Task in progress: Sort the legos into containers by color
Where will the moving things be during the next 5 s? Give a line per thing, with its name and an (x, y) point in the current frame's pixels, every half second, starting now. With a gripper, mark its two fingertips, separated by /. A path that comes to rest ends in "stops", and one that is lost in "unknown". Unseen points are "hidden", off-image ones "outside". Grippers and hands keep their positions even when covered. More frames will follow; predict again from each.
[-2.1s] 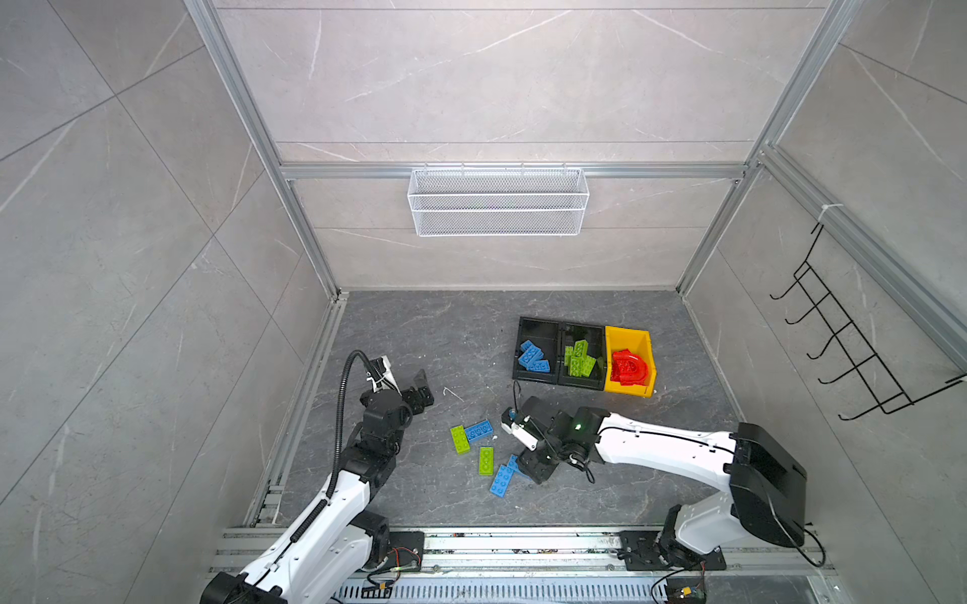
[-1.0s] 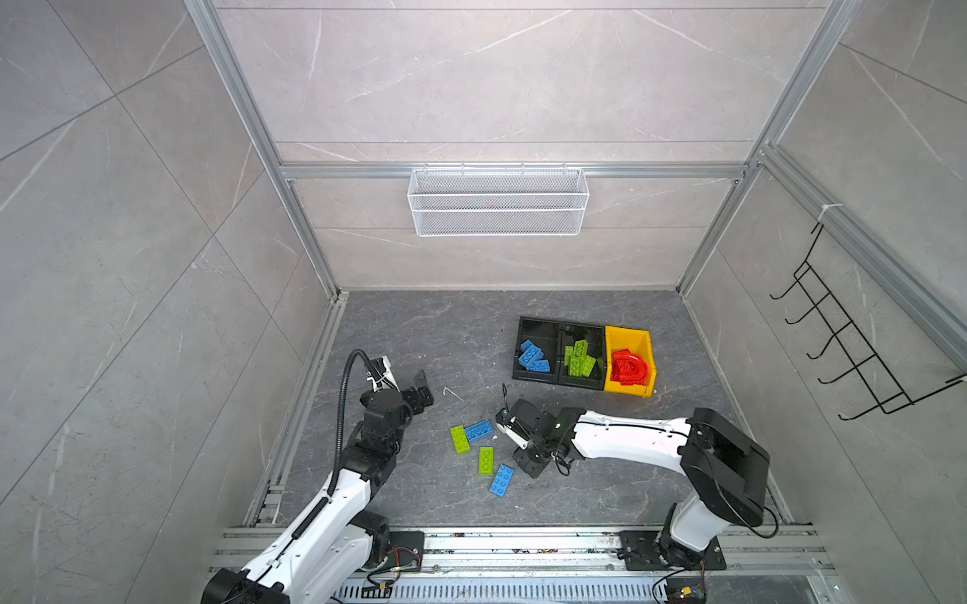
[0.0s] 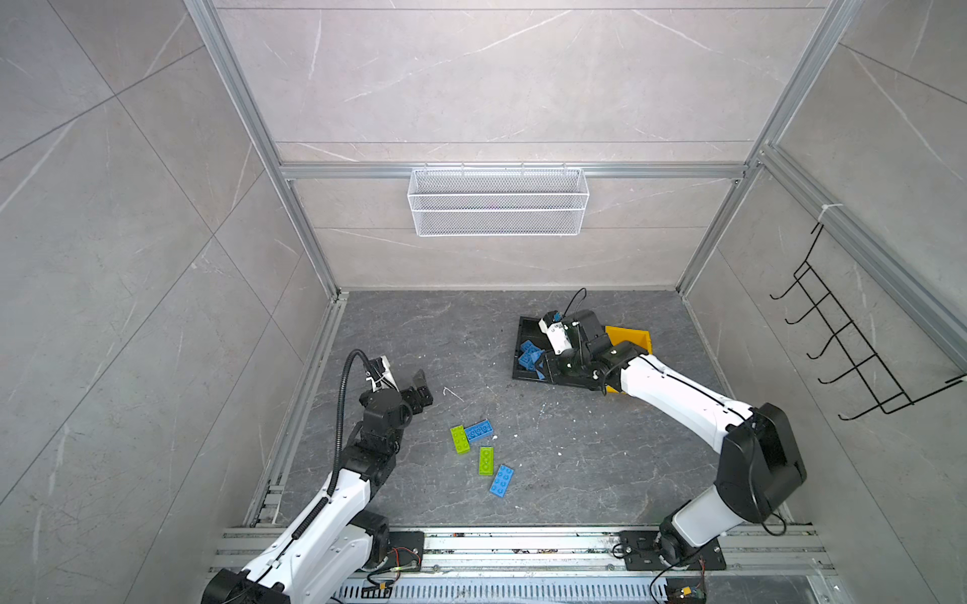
long blue lego brick: (502, 480) (502, 480) (502, 480) (502, 480) (502, 480) hidden hidden hidden hidden hidden (541, 355)
right gripper: (539, 361)/(545, 377) (544, 335)/(548, 353) (542, 340)/(547, 360) (515, 418)/(526, 439) (493, 473)/(504, 496) (481, 474)/(493, 501) (488, 478)/(498, 497) (525, 414)/(533, 435) (539, 376)/(547, 397) (538, 353)/(546, 372) (533, 339)/(542, 355)

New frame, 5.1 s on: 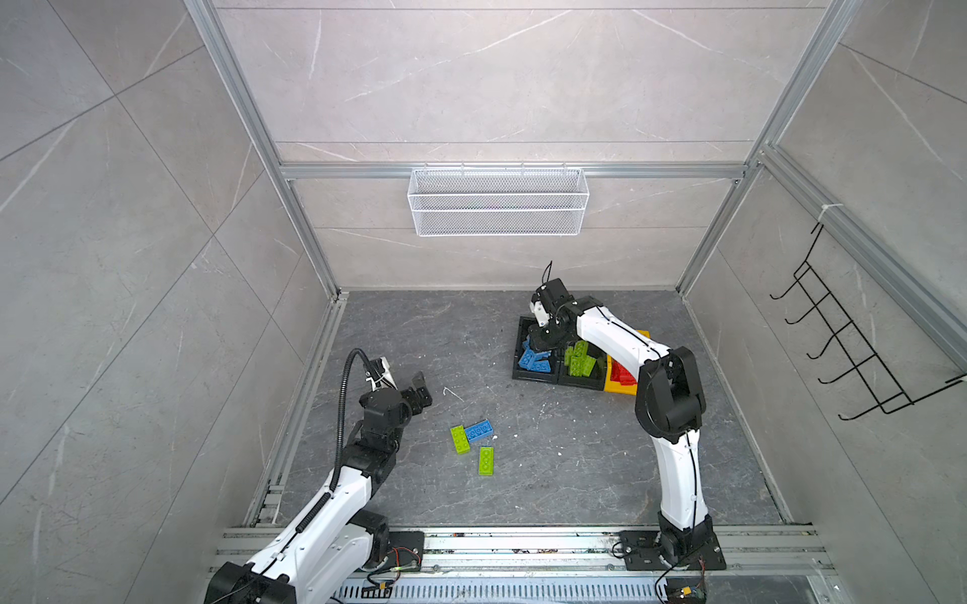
right gripper: (532, 337)/(541, 352) (539, 329)/(547, 350) (503, 399)/(515, 421) (485, 422)/(495, 447) (481, 430)/(491, 454) (492, 421)/(499, 442) (478, 424)/(489, 445) (467, 427)/(483, 448) (468, 427)/(485, 444) (494, 395)/(508, 411) (556, 347)/(563, 365)

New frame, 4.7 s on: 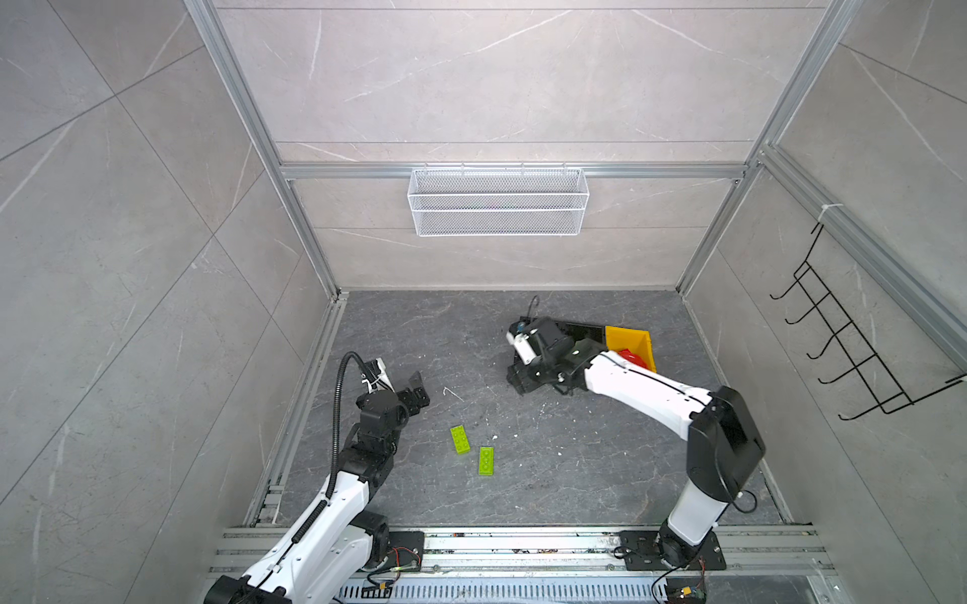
long blue lego brick: hidden hidden hidden (577, 344) hidden hidden hidden hidden hidden (539, 332) hidden
right gripper: (508, 376)/(521, 393) (573, 335)/(578, 354) (567, 337)/(572, 357) (521, 390)/(532, 411) (549, 365)/(559, 385) (565, 338)/(574, 356) (567, 338)/(577, 354) (569, 333)/(579, 348) (571, 323)/(580, 340) (538, 326)/(547, 343) (534, 326)/(543, 346)

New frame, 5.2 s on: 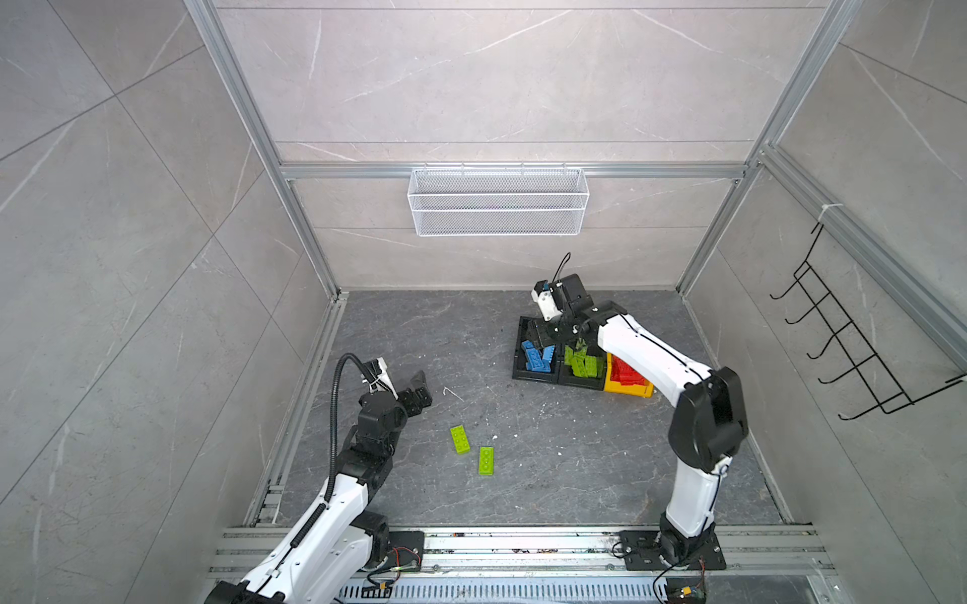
green lego brick: (486, 461) (486, 461) hidden hidden hidden (549, 378) (572, 359) stops
right gripper: (532, 326)/(541, 347) (489, 441)/(502, 468) (468, 461)/(481, 488) (468, 463)/(479, 483) (491, 440)/(500, 457) (546, 379)/(555, 397) (573, 348)/(579, 366) (540, 362)/(546, 384) (450, 429)/(462, 455) (446, 434)/(460, 458) (463, 433)/(473, 454)

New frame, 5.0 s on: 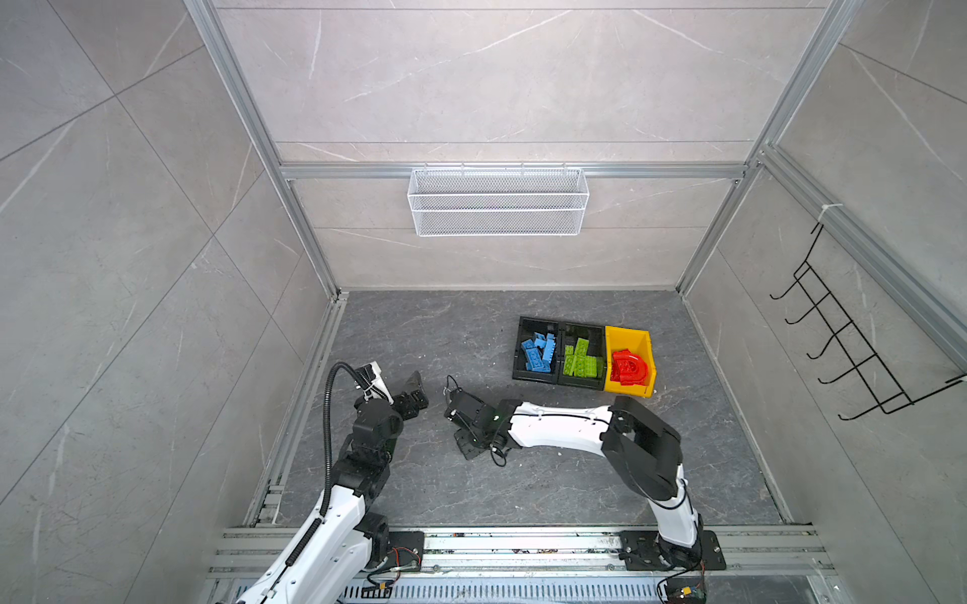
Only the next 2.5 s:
green lego brick: hidden (562, 358) (580, 355) stops
left gripper: (419, 373)/(428, 400) (419, 374)/(428, 402) (413, 376)/(423, 403) (397, 370)/(408, 396) (393, 371)/(404, 396) (399, 379)/(405, 401)
right gripper: (456, 438)/(467, 459) (558, 359)/(564, 377) (577, 343)/(582, 361) (607, 347)/(607, 370) (617, 386)/(613, 408) (619, 381)/(618, 402)

